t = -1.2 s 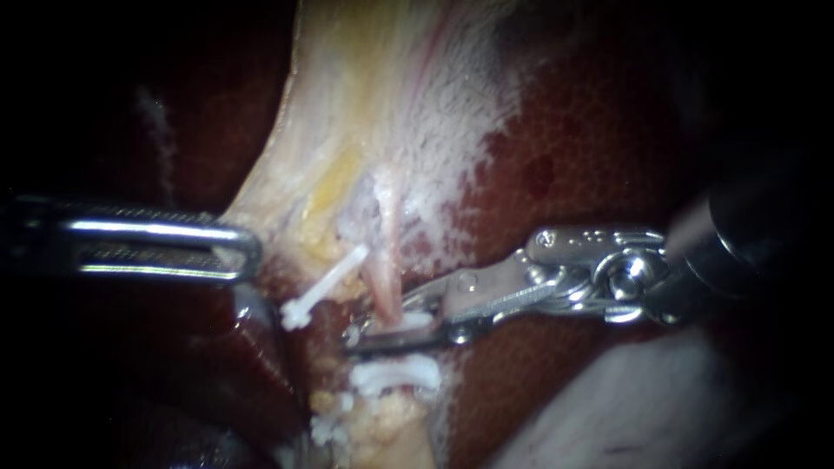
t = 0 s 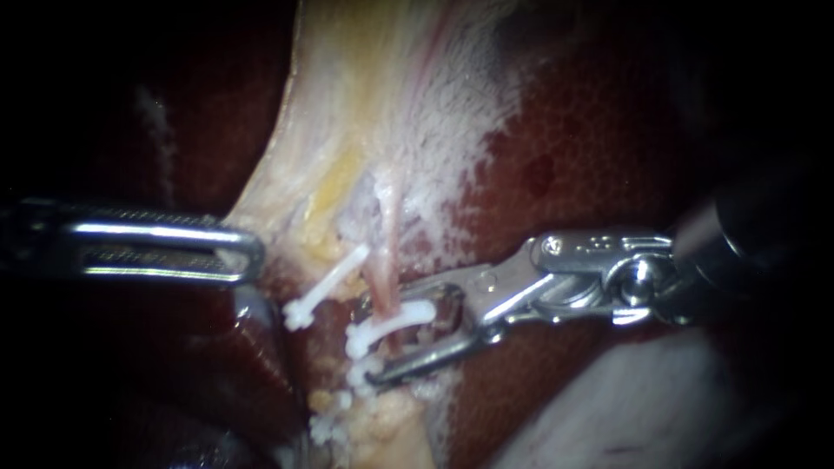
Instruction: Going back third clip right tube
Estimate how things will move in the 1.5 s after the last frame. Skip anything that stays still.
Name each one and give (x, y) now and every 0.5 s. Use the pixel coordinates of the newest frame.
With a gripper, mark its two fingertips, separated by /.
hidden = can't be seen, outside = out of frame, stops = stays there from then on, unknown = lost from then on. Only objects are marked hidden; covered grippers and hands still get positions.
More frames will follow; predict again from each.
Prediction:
white surgical clip: (390, 326) (392, 324) (396, 319) (404, 314)
pale yellow gallbladder with clipped duct: (351, 151) (352, 151) (357, 151) (371, 151)
left gripper: (259, 248)/(257, 267) (263, 249)/(259, 268) (278, 258)/(274, 279) (321, 266)/(317, 285)
right gripper: (358, 305)/(369, 379) (425, 262)/(435, 353) (489, 223)/(494, 319) (503, 225)/(508, 322)

